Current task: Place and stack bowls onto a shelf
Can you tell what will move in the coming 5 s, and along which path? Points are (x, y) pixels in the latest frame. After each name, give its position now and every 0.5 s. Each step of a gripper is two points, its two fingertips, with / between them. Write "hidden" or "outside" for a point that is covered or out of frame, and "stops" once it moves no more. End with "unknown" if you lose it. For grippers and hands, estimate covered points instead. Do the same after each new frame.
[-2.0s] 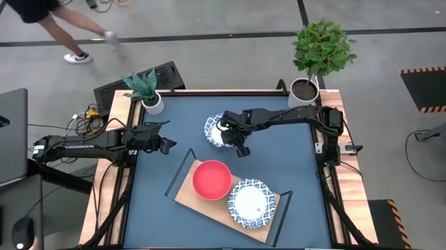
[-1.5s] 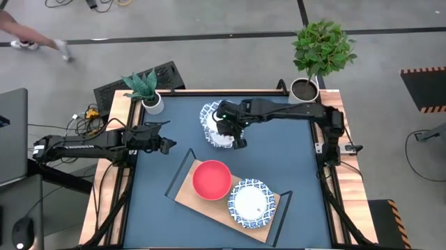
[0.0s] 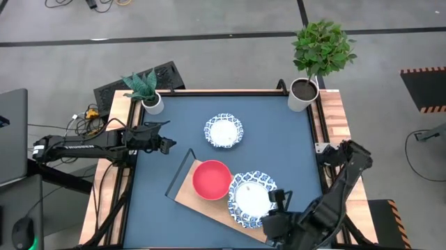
robot's right gripper: (261, 220)/(261, 220) (262, 222)/(262, 222) (259, 224)/(259, 223) (259, 226)/(258, 219) (259, 199)/(259, 188) (242, 153)/(241, 143) (233, 149)/(230, 141) (232, 149)/(230, 142) (228, 143)/(228, 143) (230, 144)/(230, 142) (229, 145)/(227, 138)

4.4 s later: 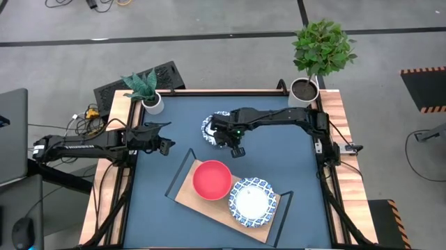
blue and white patterned bowl: (221, 128) (221, 128) (223, 126) (227, 123) (233, 127) (252, 184) (256, 197) (255, 198) (254, 200) stops
robot's left gripper: (172, 141)/(175, 143) (172, 141)/(175, 143) (171, 142)/(174, 143) (171, 142)/(174, 143) (171, 143)/(175, 144) (171, 143)/(175, 144) (171, 143)/(175, 144) (171, 143)/(175, 144) (171, 143)/(175, 144) (176, 144)/(179, 144) (165, 126)/(160, 129)
robot's right gripper: (228, 143)/(228, 142) (228, 144)/(225, 136) (232, 145)/(230, 139) (232, 137)/(232, 137) (241, 143)/(241, 143) (263, 201)/(263, 201) (266, 213)/(265, 213) (266, 215)/(265, 213) (267, 221)/(264, 215) (264, 212)/(260, 203) (277, 164)/(276, 155)

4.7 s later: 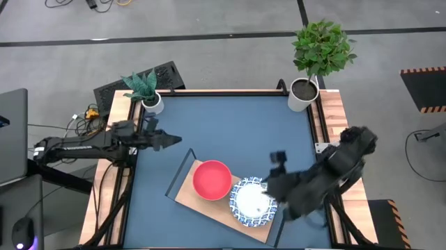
robot's left gripper: (181, 139)/(181, 140) (157, 121)/(152, 124) (140, 105)/(142, 108) (145, 116)/(147, 119) (156, 124)/(158, 127) (174, 150)/(171, 155) (176, 146)/(174, 151) (176, 144)/(175, 149) stops
robot's right gripper: (262, 194)/(260, 185) (286, 146)/(285, 136) (309, 116)/(308, 107) (314, 120)/(313, 113) (312, 125)/(311, 119) (300, 135)/(298, 129) (282, 148)/(281, 143) (280, 150)/(279, 145) stops

